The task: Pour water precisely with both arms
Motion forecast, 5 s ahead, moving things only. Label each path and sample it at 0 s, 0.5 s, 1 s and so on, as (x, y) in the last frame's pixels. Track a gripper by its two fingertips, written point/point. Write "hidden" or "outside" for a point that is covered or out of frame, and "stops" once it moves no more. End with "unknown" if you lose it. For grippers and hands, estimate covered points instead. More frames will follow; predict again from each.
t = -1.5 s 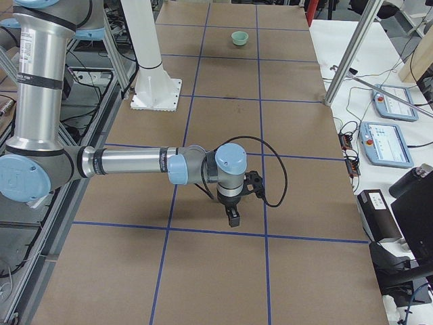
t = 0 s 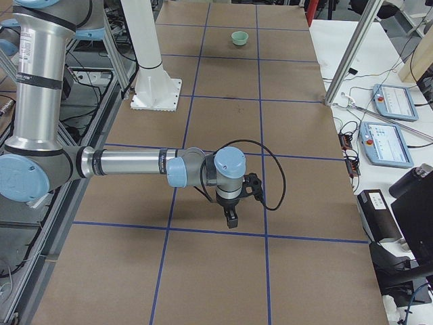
pale green bowl: (239, 38) (239, 38) (239, 38) (239, 38) (239, 38) (239, 38) (240, 48) (240, 61) (241, 74) (239, 81) (237, 88)
robot's left gripper: outside/(241, 2) (242, 3)/(240, 8) (241, 19)/(238, 23) (241, 25)/(239, 30) (243, 27)/(242, 32) (242, 31)/(241, 35) (242, 34)/(242, 34) (244, 41)/(244, 41) (240, 70)/(240, 70) (237, 84)/(237, 84) (235, 88)/(235, 88)
robot's right gripper: (224, 201)/(230, 224) (222, 196)/(228, 219) (221, 194)/(226, 217) (221, 193)/(226, 216) stops

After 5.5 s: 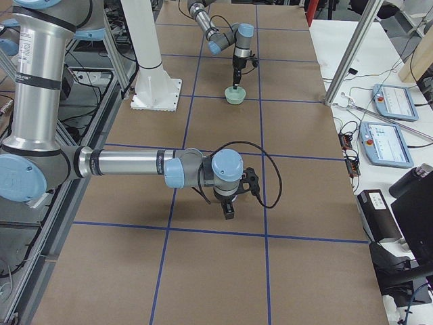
light blue cup: (230, 192) (230, 192) (230, 192) (230, 192) (230, 192) (230, 192) (230, 192) (231, 190) (232, 188) (235, 182) (241, 155)
robot's left gripper: (235, 87)/(235, 89) (239, 78)/(240, 82) (242, 75)/(243, 79) (243, 75)/(244, 79) (243, 74)/(245, 78) (245, 73)/(247, 77) (248, 61)/(250, 65) (249, 49)/(250, 53) (249, 47)/(250, 51) (248, 47)/(250, 51) (248, 39)/(249, 43)
robot's right gripper: (221, 190)/(227, 213) (225, 184)/(235, 204) (224, 183)/(238, 200) (220, 189)/(234, 206) (219, 190)/(232, 207) (221, 189)/(233, 205) (221, 189)/(233, 205) (223, 185)/(235, 200) (226, 182)/(238, 197) (230, 179)/(239, 190) (244, 155)/(252, 166)

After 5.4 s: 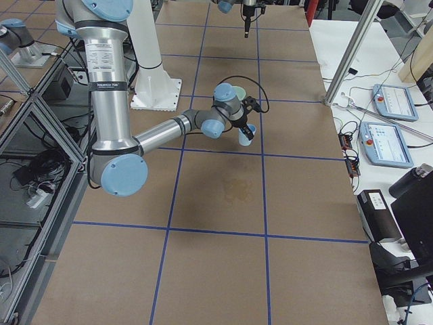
light blue cup: (246, 135) (241, 116) (236, 97) (236, 93) (238, 92) (240, 91) (239, 90) (239, 88) (239, 87) (239, 86) (238, 84)
robot's right gripper: (244, 131)/(251, 139) (236, 100)/(241, 107) (233, 93)/(239, 97) (234, 92)/(241, 94) (235, 94)/(244, 93) (237, 94)/(247, 90) (236, 95)/(245, 89) (235, 93)/(244, 86) (235, 92)/(244, 84) (236, 92)/(244, 84) (235, 88)/(243, 81)

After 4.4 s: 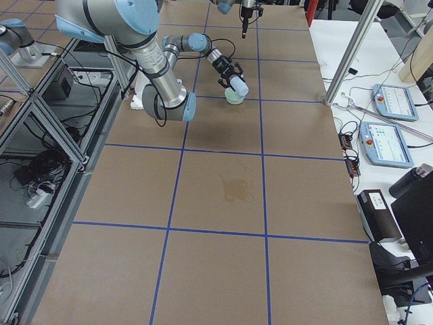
light blue cup: (239, 86) (238, 84) (237, 90) (235, 99) (233, 124) (232, 147) (231, 164) (230, 180) (228, 184) stops
robot's right gripper: (236, 92)/(244, 84) (235, 88)/(244, 80) (236, 91)/(243, 88) (235, 98)/(239, 101) (233, 117)/(235, 124) (232, 150)/(233, 161) (231, 173)/(231, 184) (230, 178)/(230, 190) (229, 179)/(228, 192) (229, 177)/(227, 194) (228, 176)/(227, 193)

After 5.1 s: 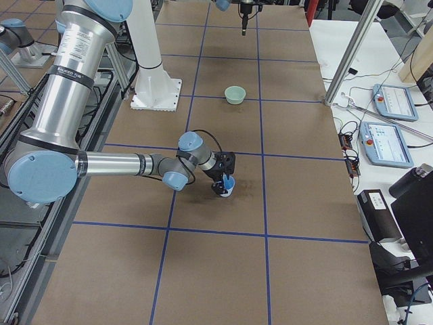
pale green bowl: (235, 95) (235, 95) (235, 95) (235, 93) (235, 86) (235, 79) (235, 69) (234, 50) (234, 40) stops
robot's left gripper: (245, 32)/(244, 35) (245, 33)/(245, 36) (243, 53)/(244, 57) (237, 78)/(239, 83) (232, 89)/(233, 94) (233, 89)/(233, 89) (235, 63)/(235, 63) (235, 41)/(235, 42) (237, 35)/(237, 35) (238, 32)/(238, 32) (238, 31)/(238, 33)
robot's right gripper: (229, 175)/(227, 193) (235, 172)/(233, 192) (239, 174)/(238, 194) (244, 182)/(245, 203) stops

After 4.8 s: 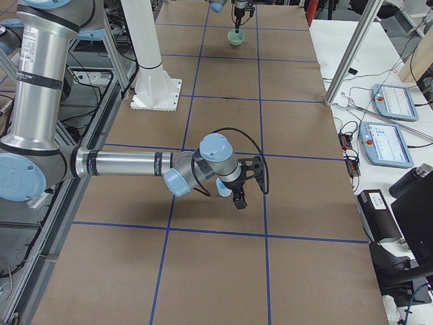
robot's left gripper: (238, 32)/(238, 32) (242, 24)/(241, 29) (248, 9)/(246, 13) outside outside outside outside outside outside stops
robot's right gripper: (243, 183)/(245, 205) (244, 182)/(246, 204) (250, 180)/(252, 201) (255, 182)/(261, 203) (251, 183)/(257, 205) (250, 182)/(255, 204) (249, 182)/(254, 205) (243, 180)/(248, 203) (239, 181)/(243, 204) (240, 186)/(243, 209) (240, 188)/(244, 211)

